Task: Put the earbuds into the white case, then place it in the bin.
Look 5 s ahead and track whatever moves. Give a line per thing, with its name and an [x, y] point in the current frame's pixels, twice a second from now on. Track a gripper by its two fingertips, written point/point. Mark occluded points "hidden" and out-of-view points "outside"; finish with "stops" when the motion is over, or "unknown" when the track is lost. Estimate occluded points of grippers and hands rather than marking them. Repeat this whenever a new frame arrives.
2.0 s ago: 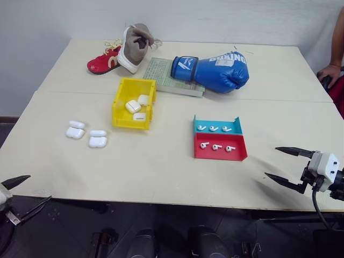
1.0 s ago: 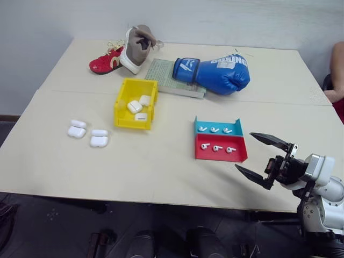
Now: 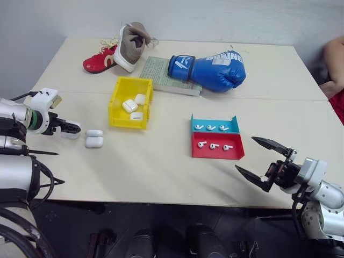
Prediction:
white earbud case: [75, 130] [75, 130] [75, 130] [58, 100] [150, 147] [180, 166] [178, 170] [178, 173] stops
left gripper: [78, 126]/[81, 130] [82, 132]/[85, 135] [82, 130]/[85, 134] [58, 98]/[69, 112] [148, 137]/[162, 163] [177, 153]/[191, 181] [176, 157]/[189, 185] [175, 160]/[189, 188] stops
right gripper: [251, 137]/[234, 165] [253, 134]/[234, 163] [253, 137]/[235, 164] [260, 138]/[241, 166] [279, 154]/[261, 180] [281, 158]/[267, 183] [253, 141]/[248, 163] [237, 145]/[236, 154] [228, 144]/[229, 152] stops

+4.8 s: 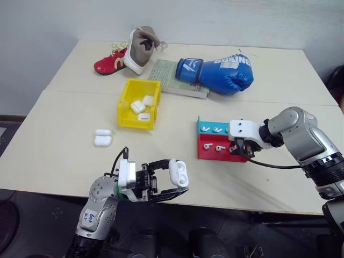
white earbud case: [178, 173] [180, 173] [179, 173] [179, 161] [179, 149] [179, 143] [179, 142] [179, 143] [181, 148] [182, 149] [183, 150]
white earbud: [233, 150] [233, 150] [233, 150] [218, 138] [204, 125] [191, 120] [189, 126] [188, 131] [185, 137] [184, 140] [187, 143]
left gripper: [175, 161]/[189, 189] [176, 160]/[190, 188] [176, 160]/[189, 188] [176, 150]/[190, 178] [176, 139]/[191, 168] [176, 133]/[191, 162] [176, 132]/[191, 161] [176, 133]/[191, 163] [178, 137]/[191, 168] [180, 139]/[192, 169] [180, 140]/[193, 170]
right gripper: [230, 145]/[231, 153] [231, 146]/[231, 154] [231, 147]/[232, 153] [215, 133]/[215, 141] [200, 120]/[199, 130] [186, 113]/[184, 126] [185, 119]/[184, 131] [184, 125]/[182, 137] [181, 131]/[181, 143] [181, 134]/[180, 146] [186, 125]/[186, 153]

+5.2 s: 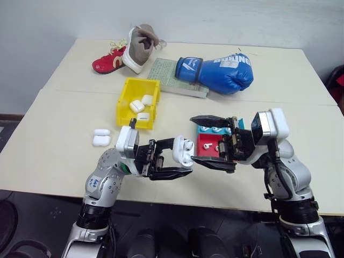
white earbud case: [183, 151] [160, 153] [162, 149] [167, 149] [170, 148] [171, 148] [170, 148] [170, 148] [171, 142] [175, 130] [179, 129]
white earbud: [189, 145] [164, 147] [166, 143] [169, 143] [172, 142] [173, 142] [172, 142] [172, 142] [173, 137] [178, 124] [181, 123]
white earbud: [230, 131] [234, 132] [226, 128] [226, 128] [226, 128] [226, 128] [226, 128] [226, 128] [229, 82] [192, 112] [183, 124]
left gripper: [181, 140]/[193, 170] [158, 144]/[170, 170] [160, 140]/[173, 163] [164, 140]/[177, 163] [167, 140]/[181, 163] [168, 140]/[182, 163] [167, 140]/[181, 163] [167, 140]/[181, 164] [167, 134]/[181, 158] [172, 123]/[187, 145] [175, 122]/[190, 144]
right gripper: [190, 119]/[190, 157] [279, 150]/[270, 174] [265, 113]/[254, 138] [242, 114]/[240, 132] [224, 119]/[226, 131] [224, 122]/[227, 131] [225, 125]/[226, 130] [225, 125]/[226, 130] [228, 78]/[226, 87] [192, 109]/[189, 118] [183, 121]/[179, 130]

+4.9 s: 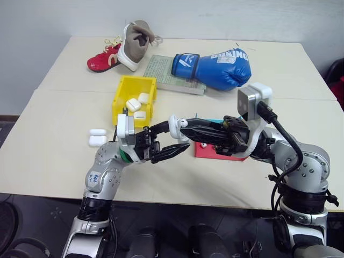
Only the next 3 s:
white earbud case: [179, 128] [180, 130] [177, 133] [175, 136] [174, 145] [172, 142] [169, 140]
white earbud: [181, 123] [181, 124] [179, 127] [177, 130] [177, 140] hidden hidden
white earbud: [183, 124] [182, 125] [180, 132] [178, 138] [179, 149] hidden hidden
left gripper: [175, 122]/[190, 144] [176, 123]/[191, 145] [174, 125]/[187, 147] [172, 128]/[184, 150] [173, 136]/[180, 157] [170, 134]/[177, 154] [167, 132]/[174, 151]
right gripper: [183, 120]/[180, 130] [182, 121]/[179, 131] [198, 121]/[195, 131] [213, 120]/[212, 131] [221, 123]/[220, 132] [227, 131]/[224, 140] [232, 139]/[228, 149]

